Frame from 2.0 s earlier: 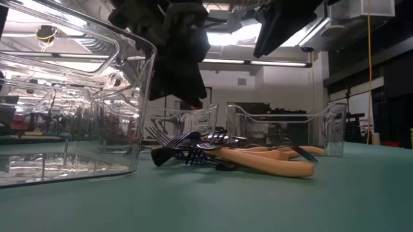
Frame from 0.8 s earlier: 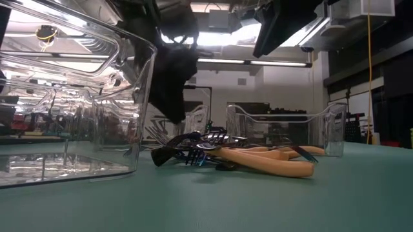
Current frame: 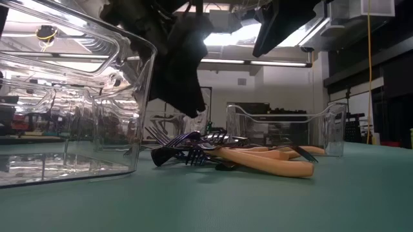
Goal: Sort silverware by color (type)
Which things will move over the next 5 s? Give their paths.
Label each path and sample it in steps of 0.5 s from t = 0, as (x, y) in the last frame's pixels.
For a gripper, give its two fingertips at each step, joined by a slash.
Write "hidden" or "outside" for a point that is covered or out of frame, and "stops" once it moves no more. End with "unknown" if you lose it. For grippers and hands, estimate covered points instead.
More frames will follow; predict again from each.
iridescent rainbow fork: (205, 142) (205, 142) (207, 143) (212, 144) (216, 140) (215, 98) (211, 74) (210, 65) (210, 55) (210, 50) (211, 49)
dark metal fork: (226, 144) (226, 144) (226, 144) (220, 143) (217, 142) stops
orange-handled fork: (242, 157) (242, 157) (240, 157) (220, 157) (211, 158) stops
orange-handled fork: (240, 153) (240, 153) (240, 153) (234, 153) (227, 153) stops
dark metal fork: (190, 148) (190, 148) (192, 148) (185, 147) (181, 146) stops
robot's left gripper: (197, 118)/(202, 112) (199, 140)/(206, 136) (198, 149)/(205, 145) (200, 148)/(203, 146) (204, 144)/(205, 144) (213, 98)/(214, 97) (211, 73)/(212, 72) (213, 65)/(213, 63) (213, 60)/(214, 57) (216, 49)/(216, 47) (215, 52)/(217, 46)
robot's right gripper: (261, 53)/(255, 56) (260, 53)/(255, 56) (260, 53)/(255, 56) (260, 53)/(255, 56) (261, 54)/(255, 56) (257, 50)/(251, 53) (233, 36)/(227, 38) (234, 60)/(229, 59) (253, 73)/(246, 71) (251, 73)/(250, 72) (251, 72)/(251, 72)

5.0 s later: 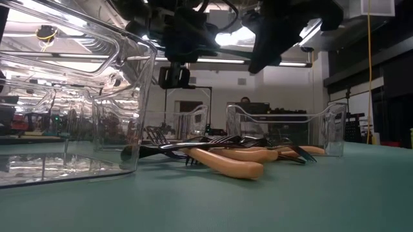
iridescent rainbow fork: (211, 49) (216, 46) (210, 35) hidden hidden hidden hidden hidden hidden hidden hidden
robot's left gripper: (215, 52)/(217, 46) (222, 36)/(224, 25) (196, 4)/outside outside outside outside outside outside outside outside (178, 17)/(178, 17)
robot's right gripper: (251, 72)/(251, 72) (257, 75)/(256, 75) (242, 66)/(242, 66) outside outside outside outside outside outside outside (242, 8)/(241, 12)

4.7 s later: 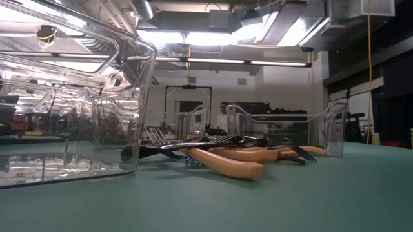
iridescent rainbow fork: hidden hidden hidden (156, 111) (154, 124) (150, 133) (149, 138) stops
robot's left gripper: outside (167, 45)/(167, 45) (153, 98)/(153, 98) (145, 124)/(145, 124) (142, 135)/(142, 135) (140, 142)/(140, 142) (141, 147)/(141, 147) (140, 147)/(140, 147) (140, 146)/(141, 146) (148, 115)/(150, 114) (152, 84)/(153, 82)
robot's right gripper: outside (243, 13)/(242, 17) (241, 16)/(241, 19) (241, 16)/(241, 19) (241, 16)/(240, 19) (241, 16)/(240, 19) (241, 16)/(241, 19) (241, 16)/(241, 19) (242, 16)/(241, 19) (243, 14)/(242, 18) (246, 17)/(243, 23)

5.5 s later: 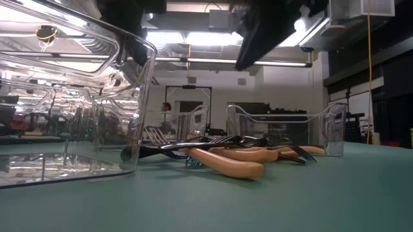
dark metal fork: (216, 142) (216, 142) (216, 142) (216, 142) (216, 143) (214, 142) (213, 141) (209, 133) (203, 119) (204, 117) (205, 111)
dark metal fork: (181, 146) (181, 146) (181, 146) (181, 146) (181, 147) (180, 148) (179, 148) (177, 149) (172, 150) stops
iridescent rainbow fork: (267, 147) (267, 147) (267, 147) (267, 147) (268, 147) (267, 147) (267, 147) (256, 145) (237, 143) (250, 149) (255, 151)
robot's left gripper: (150, 67)/(149, 63) (143, 60)/(140, 55) (146, 58)/(144, 54) (148, 58)/(146, 54) (148, 58)/(146, 54) (148, 58)/(146, 54) (148, 58)/(147, 54) (149, 58)/(147, 53) (149, 57)/(148, 53) (152, 73)/(154, 65) (149, 73)/(151, 62)
robot's right gripper: (241, 70)/(237, 72) (249, 113)/(242, 112) (251, 135)/(242, 133) (240, 142)/(233, 140) (242, 149)/(235, 146) (241, 152)/(236, 150) (240, 151)/(239, 151) (243, 139)/(243, 139) (228, 130)/(228, 130) (224, 128)/(223, 128) (228, 119)/(228, 118)

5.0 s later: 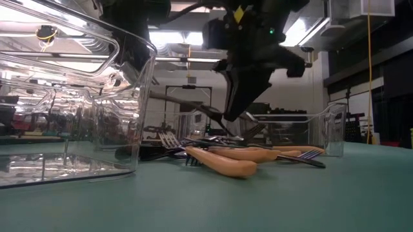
dark metal fork: (205, 111) (225, 104) (219, 83) (191, 57) (179, 51) (166, 45) (166, 44) (165, 43) (134, 33) (55, 8) (51, 25)
iridescent rainbow fork: (255, 151) (266, 153) (275, 154) stops
robot's left gripper: (149, 73)/(151, 62) (149, 73)/(151, 62) (158, 61)/(162, 45) (165, 55)/(170, 37) (168, 53)/(174, 35) (170, 47)/(172, 42) (170, 48)/(170, 47) (172, 48)/(172, 47) (170, 40)/(170, 39) (80, 13)/(78, 11) (32, 37)/(30, 36)
robot's right gripper: (228, 119)/(228, 118) (247, 111)/(246, 111) (240, 95)/(240, 95) (206, 68)/(206, 68) (184, 48)/(184, 47) (185, 48)/(184, 47) (184, 47)/(184, 47) (187, 45)/(184, 40) outside (256, 10)/(251, 9) (257, 8)/(252, 8)

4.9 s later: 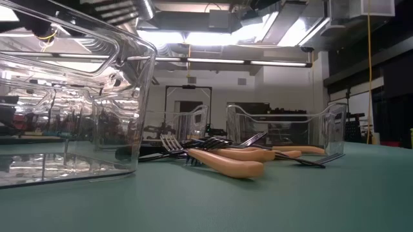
dark metal fork: (52, 18) (49, 73) (52, 125) (55, 151) (55, 153) (54, 155) stops
robot's left gripper: (34, 33)/(32, 31) (32, 83)/(30, 82) (28, 131)/(24, 130) (21, 156)/(17, 157) (24, 157)/(19, 157) (33, 156)/(12, 158) (22, 142)/outside (14, 103)/outside (33, 79)/(12, 71) (45, 81)/(26, 74) (47, 80)/(29, 72)
robot's right gripper: (257, 8)/(252, 8) (256, 7)/(252, 8) (259, 5)/(253, 7) (259, 5)/(253, 7) (259, 5)/(253, 7) (259, 5)/(253, 7) (257, 8)/(252, 10) (248, 27)/(244, 30) (232, 12)/(230, 18) (235, 14)/(235, 22) (234, 66)/(231, 68)

